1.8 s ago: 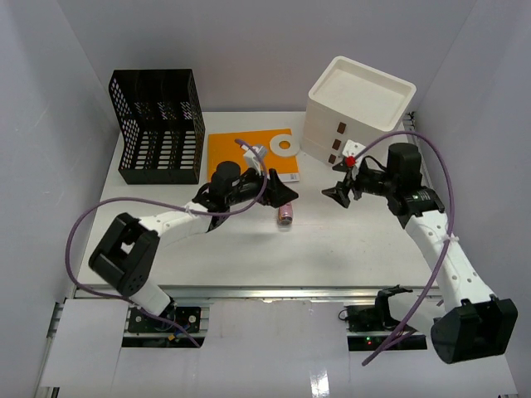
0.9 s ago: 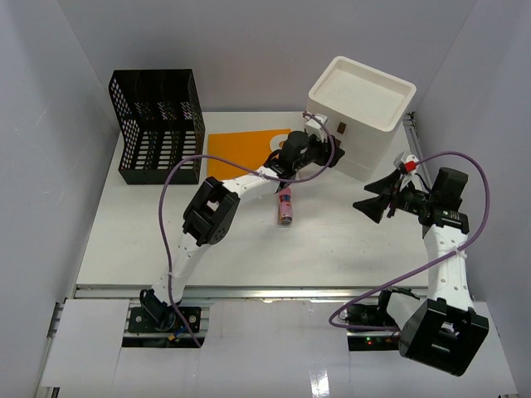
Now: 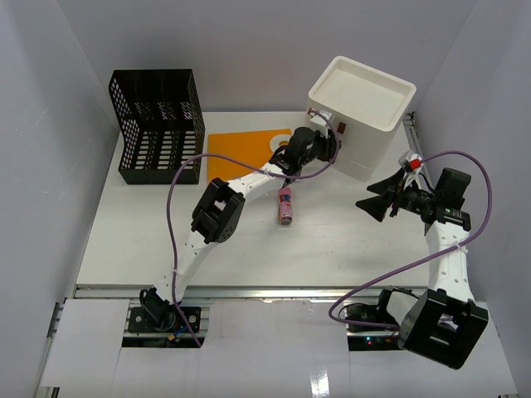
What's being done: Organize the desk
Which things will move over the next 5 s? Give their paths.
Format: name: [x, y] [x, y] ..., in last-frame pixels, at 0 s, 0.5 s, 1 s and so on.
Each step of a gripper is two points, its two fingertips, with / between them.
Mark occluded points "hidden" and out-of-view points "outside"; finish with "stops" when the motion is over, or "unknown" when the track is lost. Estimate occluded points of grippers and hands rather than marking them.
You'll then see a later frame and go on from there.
pink tube container: [285, 206] [285, 206] [285, 206] [285, 206] [285, 206] [285, 206] [285, 206] [285, 207] [293, 212] [313, 164] [330, 136]
robot's left gripper: [333, 143]/[340, 146] [336, 145]/[337, 146] [330, 154]/[331, 155] [321, 163]/[329, 167] [300, 161]/[321, 173] [233, 184]/[258, 199] [204, 186]/[232, 200] [205, 189]/[233, 203] stops
robot's right gripper: [356, 201]/[367, 187] [357, 201]/[367, 187] [356, 203]/[366, 190] [356, 205]/[366, 191] [343, 208]/[354, 194] [292, 200]/[306, 186] [280, 204]/[298, 196] [279, 211]/[290, 205] [287, 215]/[297, 207] [303, 183]/[311, 172] [328, 140]/[337, 128]

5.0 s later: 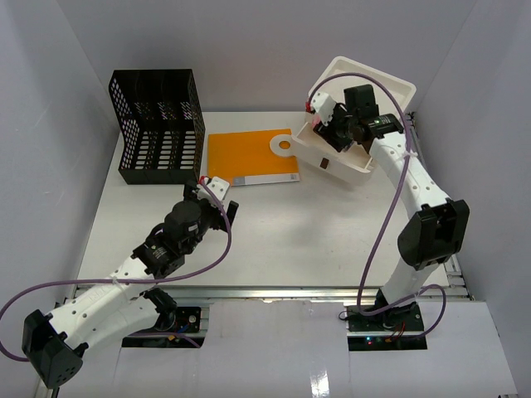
pink tube container: [331, 134] [338, 140] [334, 150] [334, 150] hidden hidden hidden hidden hidden hidden hidden
white drawer unit: [355, 121] [355, 121] [355, 121] [355, 121] [357, 119] [363, 108] stops
robot's left gripper: [206, 191]/[233, 205] [207, 191]/[234, 205] [207, 191]/[234, 205] [208, 191]/[234, 206] [211, 193]/[237, 208] [211, 193]/[237, 208] [212, 193]/[237, 208] [216, 194]/[241, 210] [277, 187]/[297, 198] [320, 161]/[337, 167] [334, 152]/[350, 158]
robot's right gripper: [329, 141]/[337, 129] [335, 145]/[343, 133] [333, 147]/[344, 130] [319, 157]/[320, 155] [322, 177]/[323, 176] [329, 168]/[334, 161] [336, 152]/[346, 141] [342, 149]/[353, 137] [340, 192]/[349, 182] [362, 183]/[372, 180] [363, 179]/[372, 176]

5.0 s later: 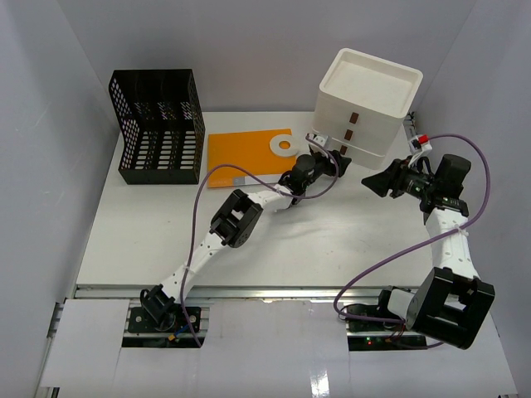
white drawer unit: [366, 108] [366, 108] [366, 108] [366, 108] [366, 108] [366, 108] [366, 108] [366, 108] [365, 112] [362, 126] [361, 130]
robot's left gripper: [334, 152]/[350, 158] [336, 147]/[346, 150] [336, 151]/[343, 153] [319, 157]/[334, 163] [271, 148]/[293, 164] [238, 189]/[259, 209] [235, 192]/[256, 212] [236, 193]/[257, 213] [237, 193]/[257, 214] [238, 194]/[258, 215] [260, 203]/[276, 221]
robot's right gripper: [362, 179]/[372, 177] [363, 180]/[372, 178] [364, 180]/[374, 178] [364, 182]/[373, 180] [345, 144]/[359, 127] [345, 124]/[360, 103] [352, 117]/[366, 99] [361, 112]/[366, 105] [359, 114]/[364, 108] [350, 130]/[353, 125] [347, 140]/[350, 135]

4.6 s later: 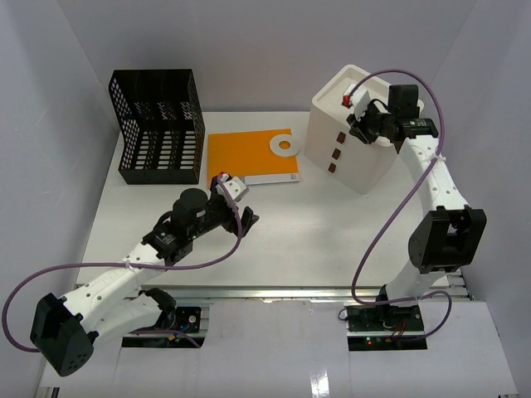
white tape roll: [285, 145] [285, 145] [285, 145] [285, 145] [285, 145] [281, 149] [275, 156] stops
orange folder: [252, 158] [252, 158] [252, 158] [252, 158] [252, 158] [247, 160] [239, 165] stops
white drawer unit: [361, 129] [360, 130] [360, 132] [359, 134] [359, 135] [357, 138] [354, 143] stops
robot's left gripper: [239, 195]/[259, 216] [268, 201]/[284, 218] [308, 184]/[325, 195] [315, 175]/[333, 184] [328, 174]/[330, 175] [321, 185]/[321, 185] [308, 191]/[322, 202] [299, 157]/[318, 172] [254, 154]/[275, 153] [255, 155]/[274, 155] [258, 155]/[273, 158]
robot's right gripper: [349, 132]/[353, 127] [347, 140]/[350, 135] [345, 140]/[350, 134] [343, 140]/[349, 134] [343, 141]/[348, 134] [344, 141]/[349, 134] [343, 144]/[352, 133] [354, 153]/[369, 137] [351, 188]/[364, 172] stops

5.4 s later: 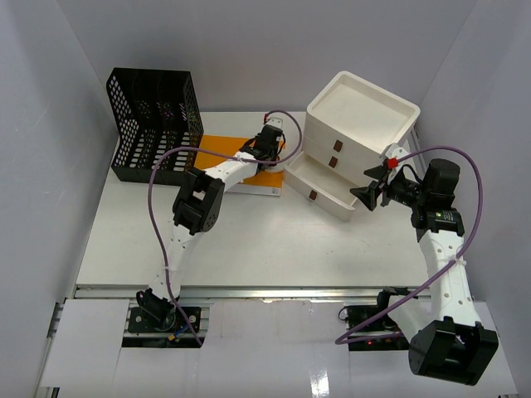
white tape roll: [274, 158] [263, 145] [297, 156] [313, 173] [316, 174] [318, 176] stops
robot's left gripper: [261, 156]/[268, 158] [246, 142]/[254, 144] [279, 148]/[286, 151] [301, 164]/[307, 169] [302, 159]/[314, 170] [302, 156]/[316, 167] [225, 169]/[252, 182] [204, 191]/[232, 203] stops
robot's right gripper: [350, 188]/[364, 172] [350, 190]/[364, 173] [352, 190]/[365, 173] [352, 189]/[366, 173] [352, 189]/[366, 173] [351, 193]/[363, 176] [323, 195]/[324, 193] [315, 181]/[316, 179] [315, 181]/[316, 179] [315, 179]/[317, 177] [297, 210]/[298, 207]

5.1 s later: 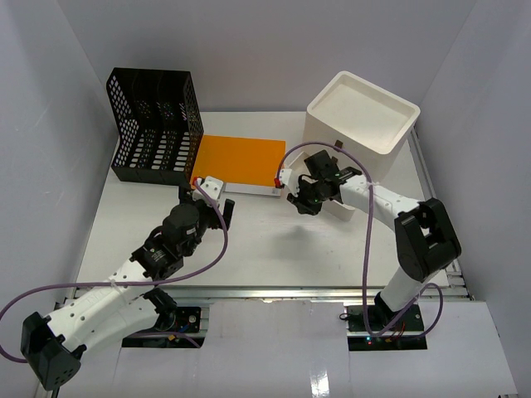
orange folder: [239, 165] [239, 165] [239, 165] [239, 165] [239, 165] [239, 165] [239, 165] [242, 170] [248, 179] [253, 187] [255, 190]
robot's left gripper: [202, 191]/[230, 202] [202, 191]/[230, 202] [202, 191]/[230, 202] [203, 192]/[231, 203] [204, 194]/[232, 206] [195, 199]/[223, 206] [209, 231]/[229, 225] [227, 245]/[242, 230] [233, 225]/[245, 207] [235, 215]/[245, 197] [237, 201]/[241, 194]
robot's right gripper: [300, 212]/[300, 209] [319, 196]/[322, 190] [327, 189]/[334, 177] [318, 195]/[327, 179] [282, 213]/[284, 186] [266, 204]/[270, 179] [267, 196]/[269, 186] [269, 201]/[269, 200] [274, 208]/[274, 208] [277, 214]/[277, 213] [278, 220]/[278, 220]

